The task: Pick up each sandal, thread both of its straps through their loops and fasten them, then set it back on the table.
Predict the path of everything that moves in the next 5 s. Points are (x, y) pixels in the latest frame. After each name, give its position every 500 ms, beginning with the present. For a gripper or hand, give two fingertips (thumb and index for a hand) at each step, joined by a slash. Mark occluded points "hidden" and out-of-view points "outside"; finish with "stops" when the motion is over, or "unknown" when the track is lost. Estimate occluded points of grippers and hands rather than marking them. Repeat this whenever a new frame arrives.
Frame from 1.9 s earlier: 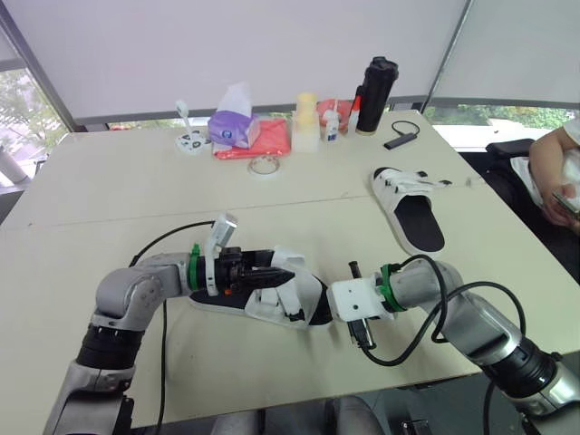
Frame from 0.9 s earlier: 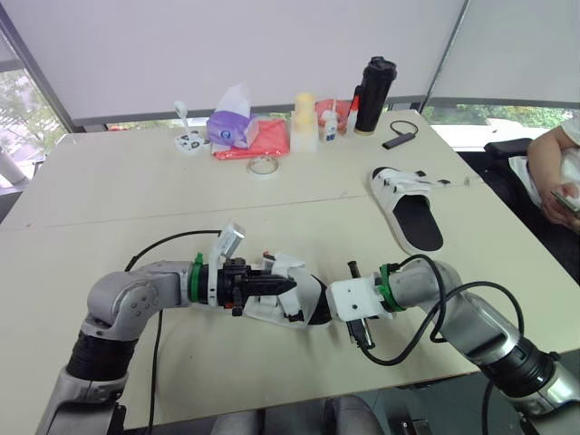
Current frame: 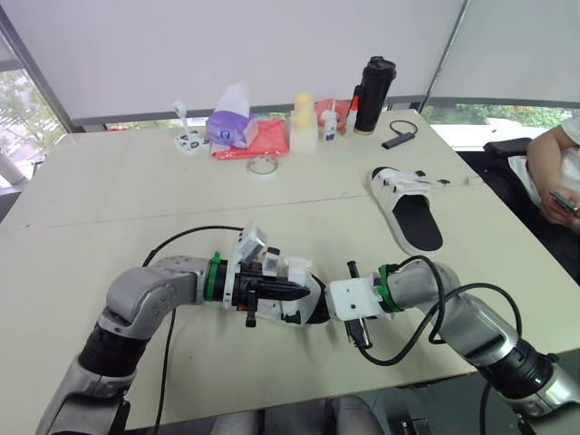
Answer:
left gripper: (309, 291)/(309, 294) (305, 292)/(305, 295) (306, 303)/(306, 305) (304, 297)/(304, 300) (301, 292)/(301, 295) (304, 284)/(304, 287) (292, 264)/(292, 267) (288, 249)/(288, 251) (301, 264)/(301, 267) (313, 261)/(313, 264) (311, 263)/(311, 266)

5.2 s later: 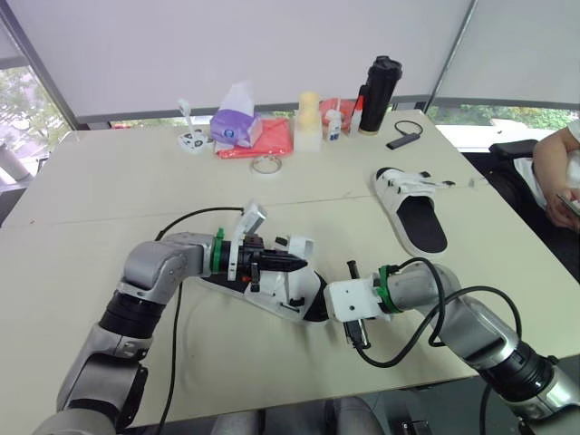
left gripper: (307, 262)/(307, 265) (305, 262)/(305, 265) (304, 261)/(304, 264) (303, 263)/(303, 265) (302, 265)/(302, 268) (303, 264)/(303, 267) (304, 265)/(304, 268) (303, 268)/(303, 271) (303, 271)/(303, 274) (307, 274)/(306, 277) (310, 286)/(309, 289)

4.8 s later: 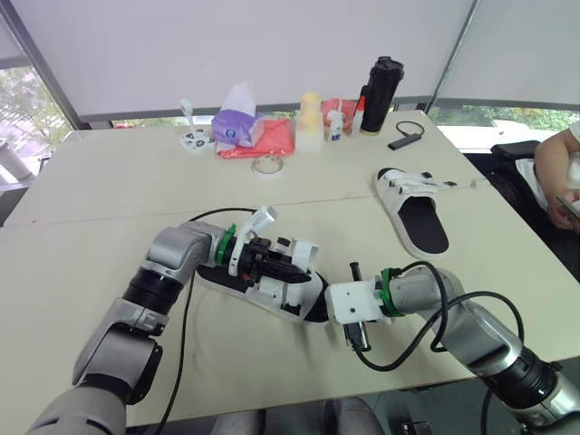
left gripper: (311, 277)/(310, 280) (312, 289)/(311, 291) (316, 284)/(316, 286) (315, 281)/(315, 283) (311, 280)/(311, 283) (306, 281)/(306, 284) (305, 285)/(304, 288) (304, 294)/(304, 297) (301, 308)/(301, 311) (291, 304)/(291, 320) (267, 293)/(270, 328)

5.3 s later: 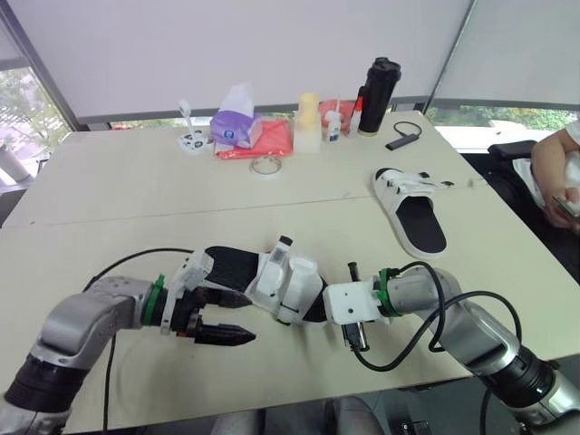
left gripper: (253, 302)/(256, 337) (269, 312)/(274, 348) (286, 322)/(292, 358) (295, 330)/(301, 359) (295, 337)/(296, 342) (301, 335)/(301, 340) (320, 298)/(320, 302) (326, 258)/(342, 275) (318, 243)/(333, 263) (307, 234)/(317, 255) (295, 225)/(301, 246)
person's hand: (575, 201)/(576, 225) (575, 202)/(576, 225) (575, 202)/(576, 225) (576, 202)/(576, 225) (576, 199)/(576, 225) (576, 199)/(575, 225) (576, 201)/(575, 225) (573, 205)/(575, 226) (572, 204)/(572, 224) (571, 202)/(568, 222) (569, 200)/(564, 221)

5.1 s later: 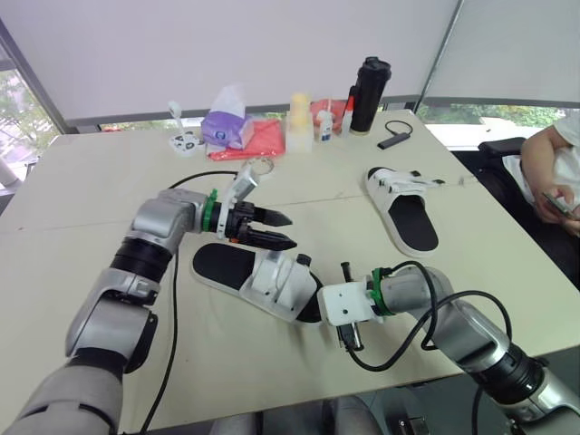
left gripper: (293, 223)/(297, 245) (302, 246)/(302, 267) (310, 261)/(307, 276) (313, 257)/(310, 262) (312, 248)/(310, 254) (312, 247)/(310, 253) (307, 240)/(308, 248) (297, 229)/(305, 241) (286, 217)/(302, 233) (272, 227)/(285, 241) (258, 236)/(269, 249)

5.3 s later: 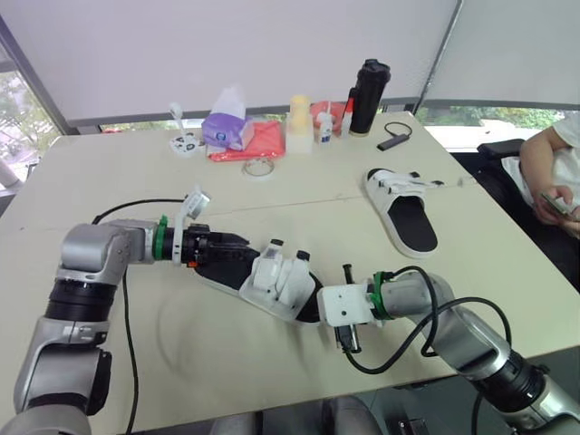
left gripper: (249, 242)/(259, 254) (239, 264)/(244, 274) (224, 265)/(229, 276) (224, 259)/(230, 270) (225, 254)/(232, 265) (225, 252)/(232, 263) (223, 258)/(230, 268) (222, 254)/(229, 264) (223, 249)/(229, 259) (224, 245)/(230, 255) (225, 241)/(231, 251)
right gripper: (321, 305)/(321, 315) (325, 301)/(325, 316) (331, 291)/(330, 325) (335, 265)/(324, 303) (324, 260)/(320, 300) (307, 259)/(315, 302) (284, 257)/(300, 300) (270, 275)/(288, 298) (269, 275)/(286, 294) (269, 274)/(284, 290) (268, 274)/(283, 286)
person's hand: (568, 200)/(563, 221) (574, 203)/(570, 223) (576, 199)/(576, 224) (576, 198)/(577, 224) (576, 197)/(576, 223) (576, 195)/(575, 223) (575, 197)/(571, 220) (569, 195)/(561, 216) (567, 193)/(558, 215) (564, 192)/(555, 214) (562, 191)/(553, 213)

